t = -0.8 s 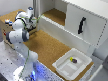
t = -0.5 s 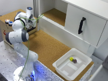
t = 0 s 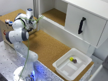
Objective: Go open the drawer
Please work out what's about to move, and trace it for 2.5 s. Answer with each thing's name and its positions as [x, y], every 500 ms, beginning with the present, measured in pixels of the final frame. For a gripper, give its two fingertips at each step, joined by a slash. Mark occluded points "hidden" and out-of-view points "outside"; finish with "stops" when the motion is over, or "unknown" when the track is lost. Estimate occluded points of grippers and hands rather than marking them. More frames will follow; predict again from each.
wooden drawer with black handle: [29, 30] [29, 30] [29, 30] [29, 30] [30, 31] [31, 32]
gripper: [33, 29]/[28, 26] [33, 31]/[29, 28] [33, 30]/[30, 28] [32, 30]/[31, 29] [34, 30]/[33, 30] [35, 31]/[34, 30]

